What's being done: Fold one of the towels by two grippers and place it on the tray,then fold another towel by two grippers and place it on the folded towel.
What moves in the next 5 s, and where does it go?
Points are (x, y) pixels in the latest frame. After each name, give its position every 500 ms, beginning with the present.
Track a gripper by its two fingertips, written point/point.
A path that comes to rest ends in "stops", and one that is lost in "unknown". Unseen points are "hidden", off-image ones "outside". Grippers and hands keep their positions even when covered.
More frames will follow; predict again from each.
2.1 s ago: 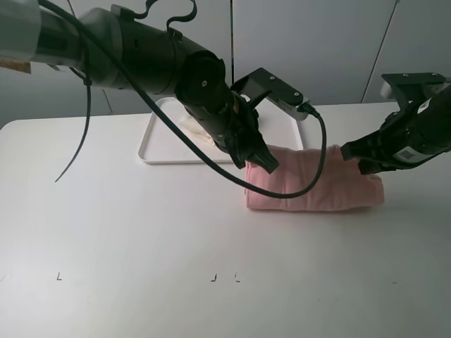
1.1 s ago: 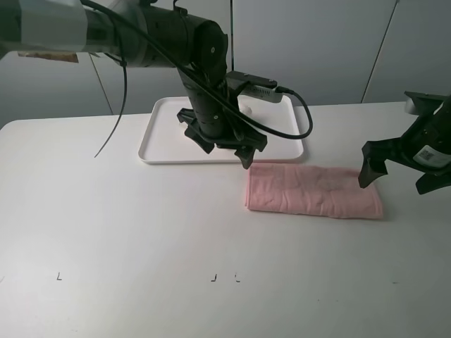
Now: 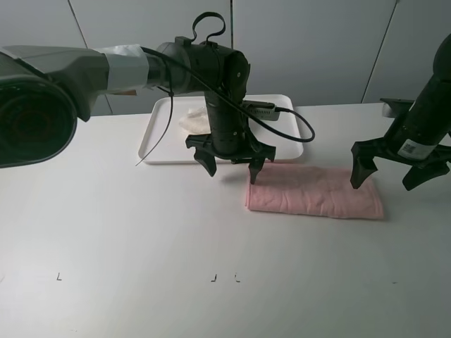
pink towel: (313, 191) (313, 191) (313, 191) (313, 191) (313, 191) (312, 191) (312, 190) (314, 186) (299, 185) (290, 187) (280, 189)
left gripper: (212, 176)/(252, 184) (212, 180)/(252, 188) (211, 184)/(251, 192) stops
right gripper: (354, 188)/(407, 189) (357, 186)/(410, 187) (357, 188)/(408, 190) (348, 198)/(393, 204) (354, 198)/(382, 201) (355, 198)/(370, 198) (353, 197)/(359, 196) (357, 181)/(363, 179) (325, 165)/(330, 165) (305, 170)/(310, 171) (286, 175)/(291, 176)

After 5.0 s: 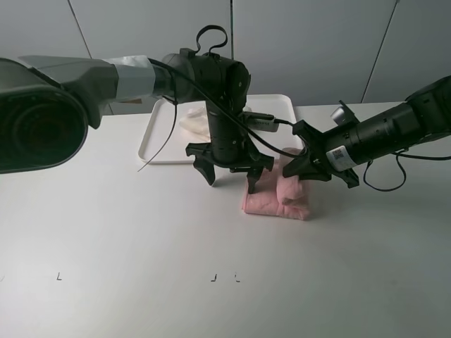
pink towel: (279, 189) (279, 189) (277, 187) (276, 187) (276, 187) (276, 187) (274, 187) (273, 179) (273, 133) (234, 79) (207, 83)
left gripper: (211, 185)/(251, 194) (207, 164)/(247, 166) (202, 147)/(242, 149) (198, 142)/(237, 145) (194, 142)/(233, 147) (194, 144)/(232, 148) (194, 145)/(232, 150) (190, 144)/(227, 151) (166, 144)/(198, 150) (150, 155)/(173, 159) (148, 162)/(170, 164)
right gripper: (284, 175)/(289, 177) (283, 175)/(288, 176) (271, 161)/(283, 172) (275, 160)/(293, 177) (294, 173)/(312, 190) (292, 178)/(309, 193) (287, 185)/(299, 192) (288, 174)/(294, 177) (286, 123)/(291, 125) (245, 67)/(251, 69) (217, 71)/(223, 75)

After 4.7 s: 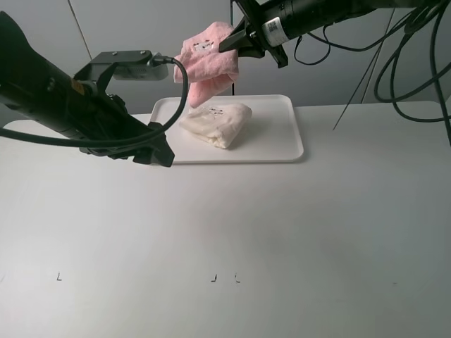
pink towel: (207, 63) (207, 98) (210, 105) (212, 109) stops
left gripper: (148, 162)/(170, 165) (148, 161)/(171, 163) (148, 161)/(171, 163) (145, 159)/(168, 161) (105, 138)/(136, 137) (55, 163)/(75, 160) outside outside outside outside outside
right gripper: (219, 49)/(225, 51) (215, 87)/(222, 92) (210, 82)/(228, 101) (224, 80)/(255, 96) (267, 100)/(309, 102) (319, 142)/(367, 152) (371, 193)/(423, 209) (404, 219)/(443, 235) (429, 232)/(448, 248) (447, 242)/(450, 257) outside

